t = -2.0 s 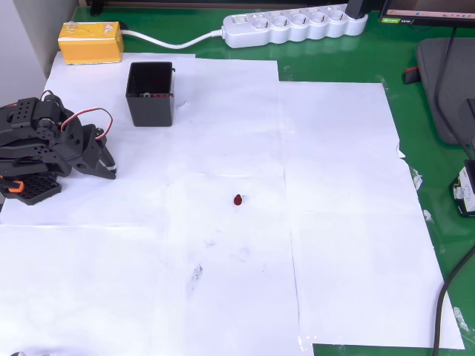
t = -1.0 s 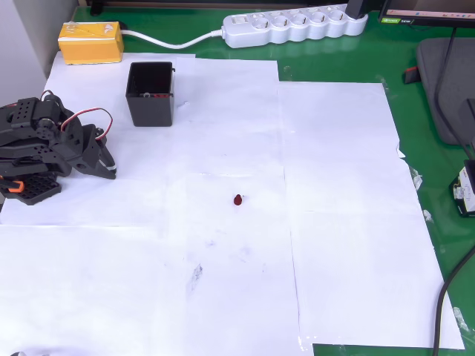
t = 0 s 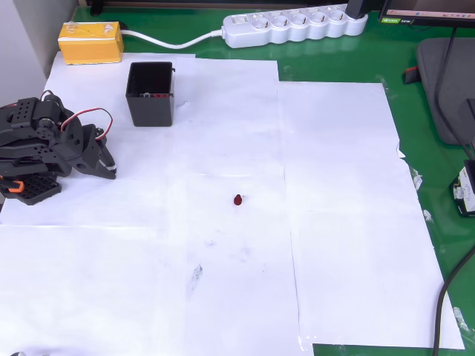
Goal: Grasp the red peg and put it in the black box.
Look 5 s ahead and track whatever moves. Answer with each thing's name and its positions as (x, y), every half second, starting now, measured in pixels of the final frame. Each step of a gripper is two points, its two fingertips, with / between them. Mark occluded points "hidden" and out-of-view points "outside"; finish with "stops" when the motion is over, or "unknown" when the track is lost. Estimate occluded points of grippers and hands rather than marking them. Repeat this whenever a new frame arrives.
black robot gripper: (115, 178)/(116, 172) (115, 178)/(116, 172) (115, 178)/(116, 172) (124, 179)/(125, 173) (147, 182)/(148, 176) (164, 188)/(165, 182) (168, 195)/(168, 189) (201, 202)/(202, 194) (216, 206)/(219, 189) (228, 208)/(231, 177) (236, 211)/(240, 179)

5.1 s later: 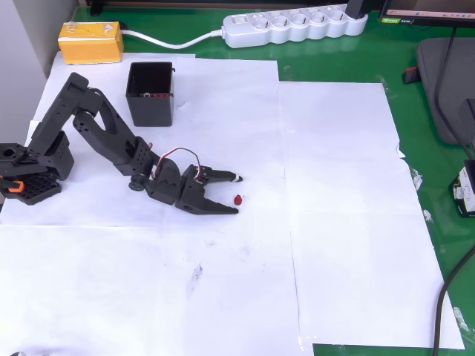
red peg: (237, 200) (237, 200) (237, 200) (237, 200) (236, 200) (234, 201) (231, 202) (210, 187) (185, 137) (161, 86) (156, 70)
black robot gripper: (237, 211)/(242, 179) (239, 212)/(244, 179) (240, 212)/(244, 179) (239, 211)/(243, 179) (238, 211)/(242, 183) (235, 210)/(238, 190) (233, 210)/(234, 198) (209, 196)/(213, 184) (183, 145)/(187, 133) (157, 94)/(162, 83) (152, 78)/(156, 67)

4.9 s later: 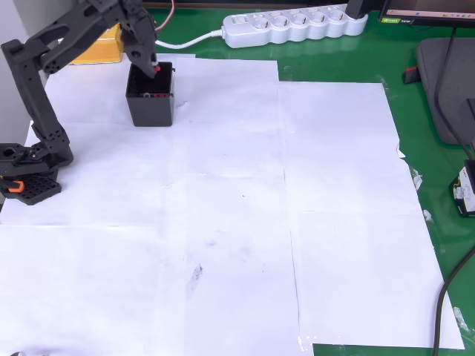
black robot gripper: (153, 77)/(157, 67) (150, 80)/(154, 63) (150, 81)/(154, 52) (154, 89)/(156, 81) (138, 148)/(138, 141) (125, 175)/(125, 168) (118, 177)/(119, 171) stops

